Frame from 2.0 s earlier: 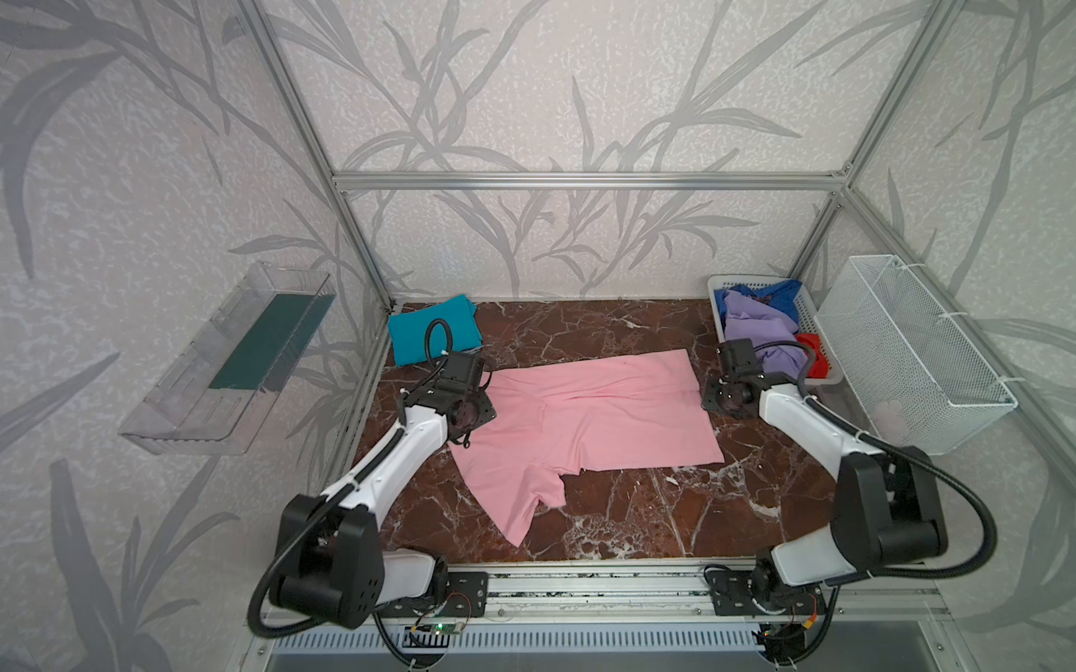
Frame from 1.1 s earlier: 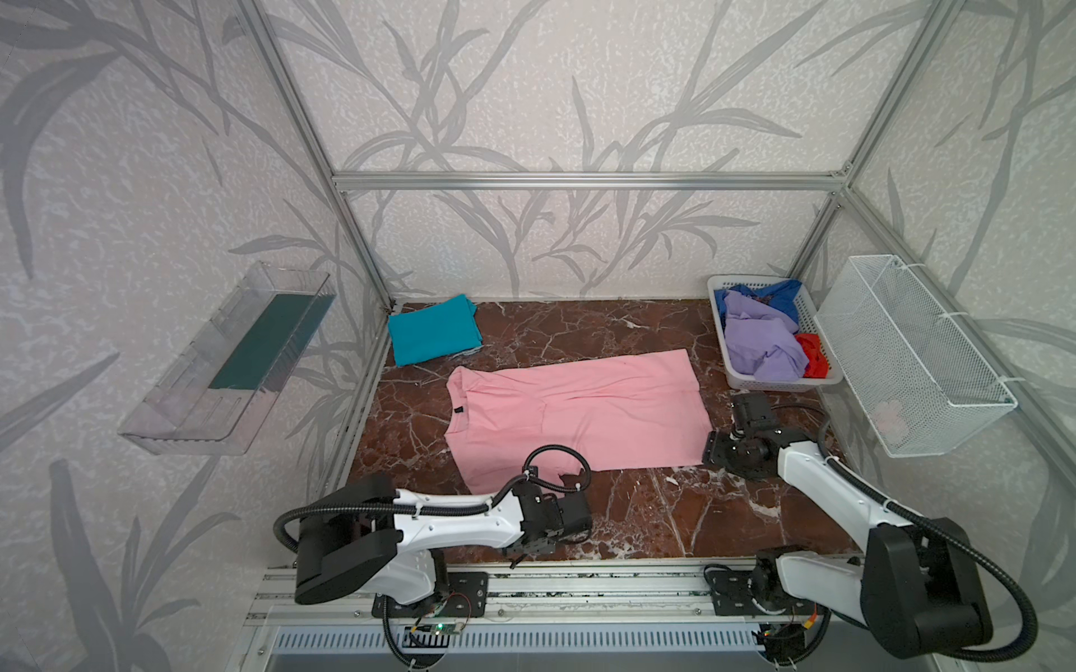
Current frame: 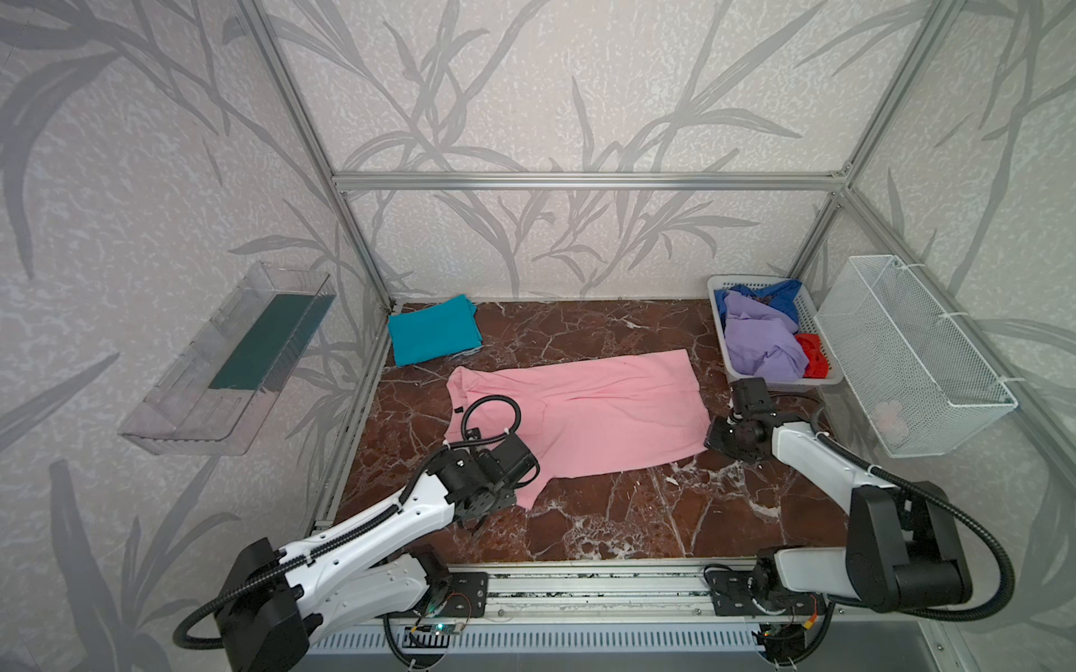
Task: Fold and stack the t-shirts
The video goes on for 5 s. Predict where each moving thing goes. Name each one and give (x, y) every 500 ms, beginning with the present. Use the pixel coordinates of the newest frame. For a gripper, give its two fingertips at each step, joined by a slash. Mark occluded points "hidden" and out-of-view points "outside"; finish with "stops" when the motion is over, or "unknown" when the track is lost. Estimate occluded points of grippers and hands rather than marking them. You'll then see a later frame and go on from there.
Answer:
robot's left gripper: (489, 495)/(490, 495) (486, 439)/(486, 439) (484, 405)/(484, 405) (488, 389)/(490, 389) (467, 347)/(478, 344) (441, 441)/(454, 434) (450, 450)/(459, 443) (453, 435)/(457, 431) (454, 432)/(455, 432) (451, 434)/(451, 434) (445, 444)/(446, 444)
robot's right gripper: (714, 445)/(714, 445) (708, 399)/(709, 400) (697, 389)/(697, 390) (690, 384)/(699, 388) (666, 398)/(683, 399) (531, 426)/(550, 406) (497, 420)/(508, 405) (499, 414)/(505, 406) (507, 405)/(507, 405) (517, 376)/(517, 375) (525, 367)/(528, 366)

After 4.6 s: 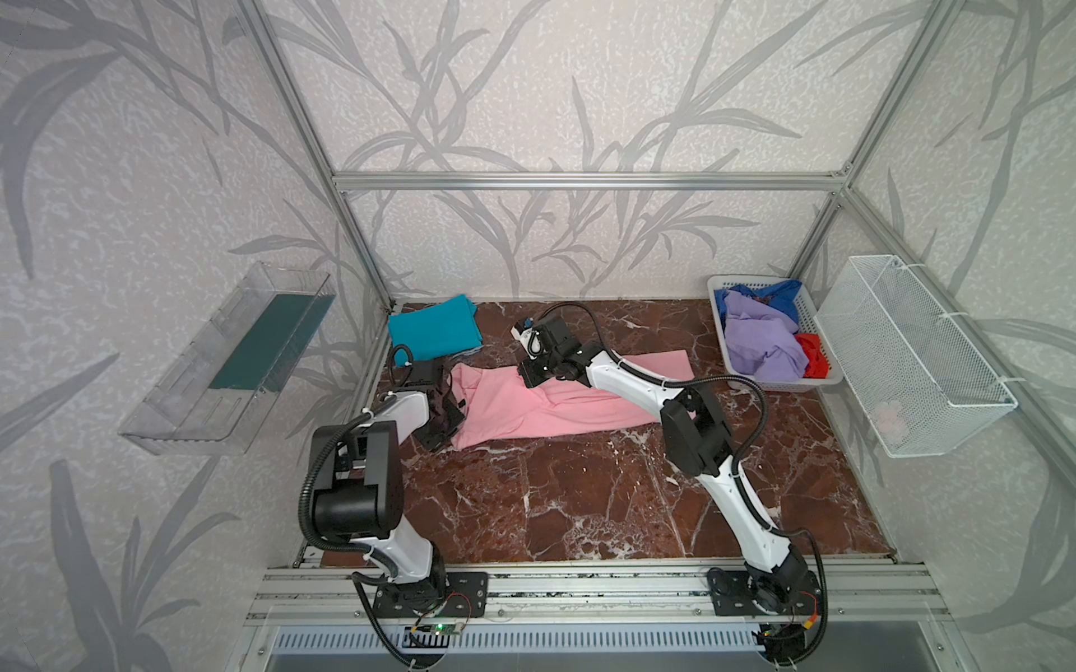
pink t-shirt: (572, 400) (565, 403) (558, 408) (558, 408) (558, 408) (558, 408) (567, 411) (599, 424) (614, 440) stops
robot's left gripper: (450, 435)/(450, 435) (443, 449)/(443, 448) (422, 452)/(431, 445) (467, 434)/(468, 434) (445, 445)/(445, 445) (439, 444)/(444, 442) (479, 431)/(482, 429) (528, 370)/(531, 369) (568, 321)/(576, 319) (548, 311)/(565, 309) (541, 333)/(558, 331)
robot's right gripper: (519, 370)/(519, 369) (525, 371)/(532, 369) (552, 396)/(560, 392) (566, 418)/(568, 417) (635, 409)/(636, 408) (658, 398)/(659, 398) (647, 405)/(648, 405) (647, 480)/(648, 479) (599, 443)/(601, 442) (606, 361)/(609, 361) (594, 361)/(604, 361)

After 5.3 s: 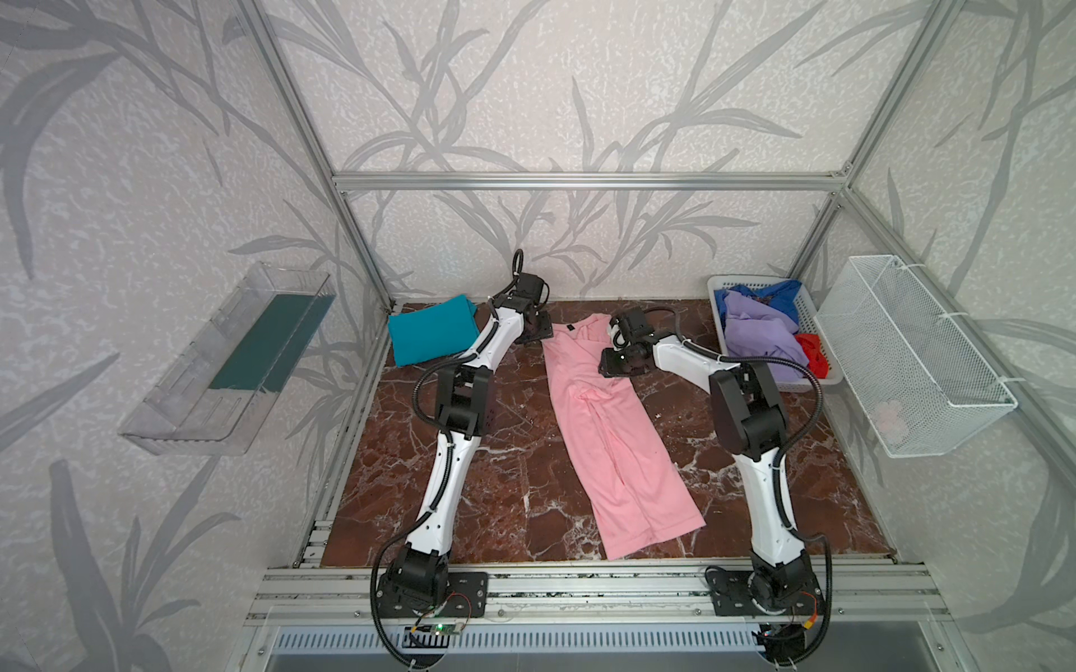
robot's left gripper: (531, 335)/(550, 331) (534, 339)/(555, 334) (568, 329)/(584, 325) (565, 327)/(577, 325) (570, 329)/(575, 327) (548, 327)/(548, 327) (535, 315)/(536, 315) (509, 322)/(517, 319) (557, 448)/(580, 452) (589, 509)/(617, 515) (589, 541)/(606, 544)
robot's right gripper: (599, 369)/(612, 370) (616, 385)/(630, 386) (617, 369)/(622, 370) (639, 404)/(645, 404) (648, 423)/(654, 424) (654, 435)/(659, 435) (655, 435)/(659, 436) (662, 445)/(677, 447) (683, 498)/(714, 502) (681, 520)/(704, 523) (678, 527)/(681, 527)

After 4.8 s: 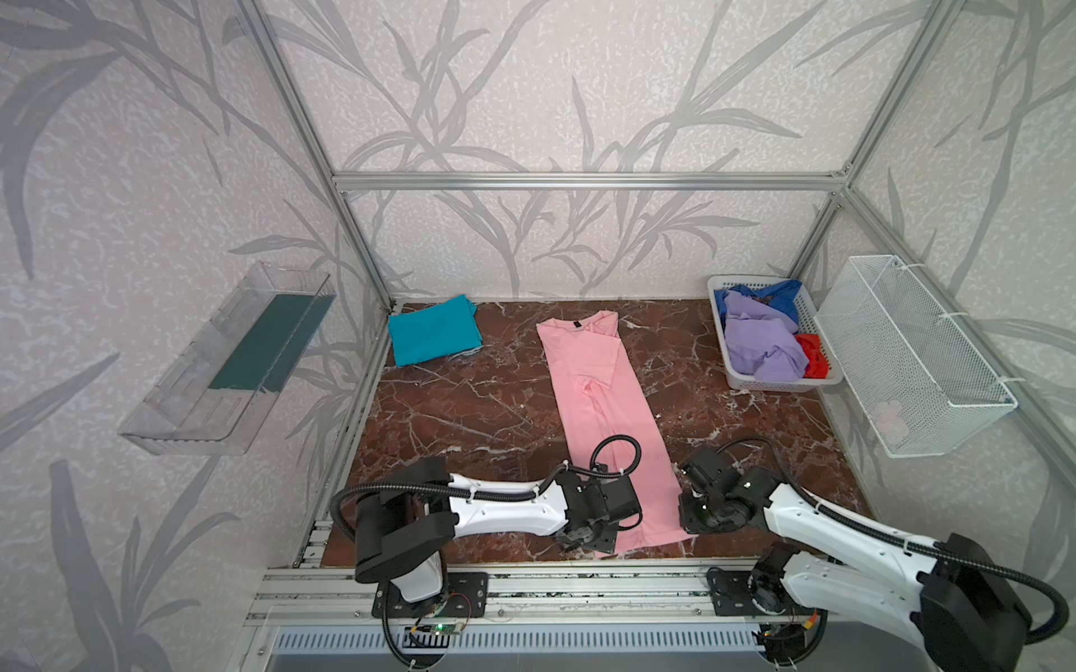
pink t-shirt: (612, 437) (610, 437) (602, 416) (597, 390) (594, 383) (592, 376) stops
robot's left gripper: (583, 534)/(609, 540) (597, 544)/(597, 544) (587, 480)/(588, 480) (566, 399)/(566, 399) (563, 381)/(564, 381) (531, 354)/(541, 351) (583, 403)/(583, 403) (584, 369)/(584, 369) (560, 322)/(563, 321) (548, 431)/(569, 427) (560, 434)/(567, 432)
robot's right gripper: (681, 523)/(692, 524) (677, 533)/(678, 533) (653, 478)/(655, 478) (633, 404)/(634, 404) (623, 385)/(624, 385) (618, 357)/(627, 360) (625, 378)/(625, 379) (605, 384)/(605, 384) (616, 336)/(616, 336) (643, 421)/(655, 422) (635, 427)/(649, 429)

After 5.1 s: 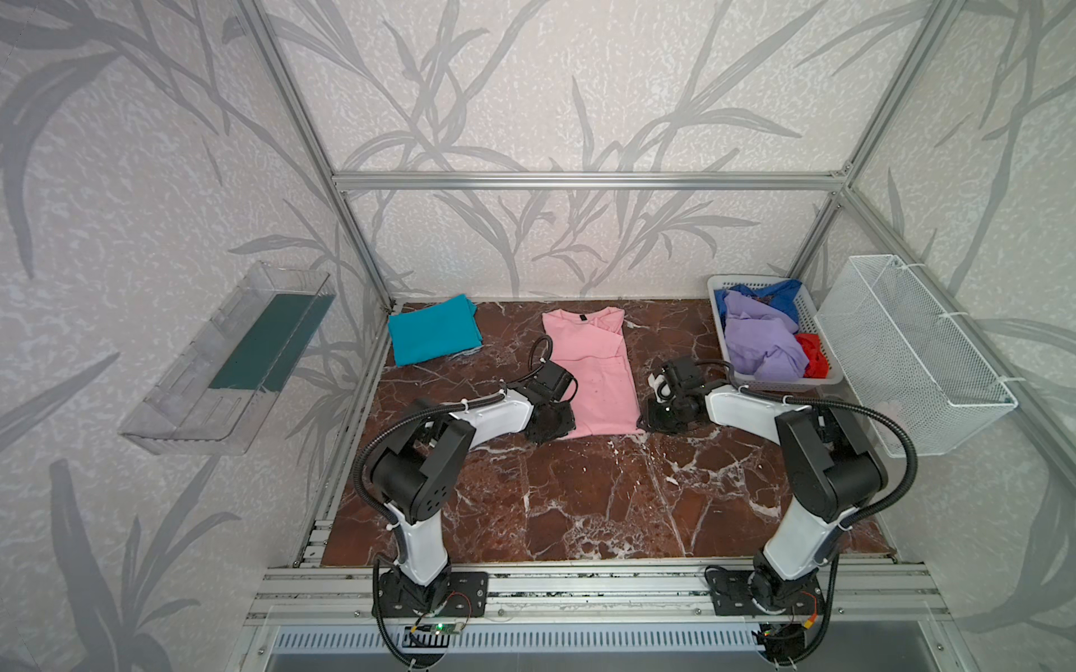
pink t-shirt: (592, 375) (597, 381) (603, 404) (609, 413) (610, 417) (614, 423) (619, 422) (619, 419) (615, 414) (610, 406) (610, 402)
robot's left gripper: (562, 432)/(566, 431) (554, 433)/(554, 433) (544, 480)/(554, 477) (544, 487)/(565, 479) (575, 471)/(575, 470) (562, 483)/(562, 483) (573, 442)/(573, 442) (565, 406)/(565, 406) (576, 378)/(576, 378) (572, 366)/(582, 363) (572, 351)/(578, 349)
robot's right gripper: (636, 426)/(646, 428) (651, 429)/(651, 429) (660, 474)/(665, 474) (661, 484)/(675, 486) (653, 478)/(653, 478) (672, 489)/(673, 489) (685, 463)/(686, 464) (674, 421)/(675, 421) (663, 394)/(663, 394) (649, 378)/(660, 382) (650, 359)/(651, 359)

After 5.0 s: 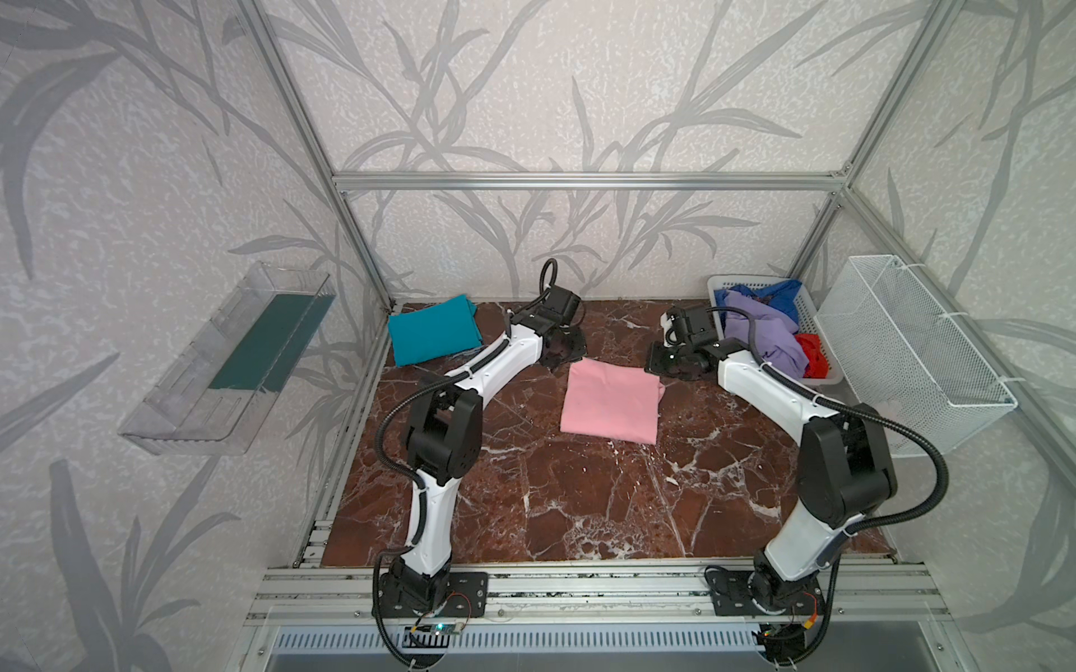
pink t-shirt: (610, 402) (614, 406) (620, 413) (620, 413) (618, 411) (583, 387) (527, 350) (488, 325) (476, 319) (464, 317) (452, 314)
robot's left gripper: (573, 356)/(580, 354) (578, 408)/(586, 406) (575, 436)/(587, 433) (560, 442)/(580, 437) (586, 426)/(587, 426) (538, 368)/(538, 368) (494, 328)/(494, 328) (471, 304)/(471, 304) (450, 299)/(451, 299) (438, 292)/(439, 292) (422, 295)/(423, 295)
robot's right gripper: (648, 363)/(648, 363) (648, 408)/(648, 408) (653, 394)/(654, 394) (660, 398)/(661, 398) (667, 399)/(667, 399) (661, 406)/(662, 406) (648, 417)/(648, 417) (630, 418)/(630, 418) (623, 420)/(624, 420) stops

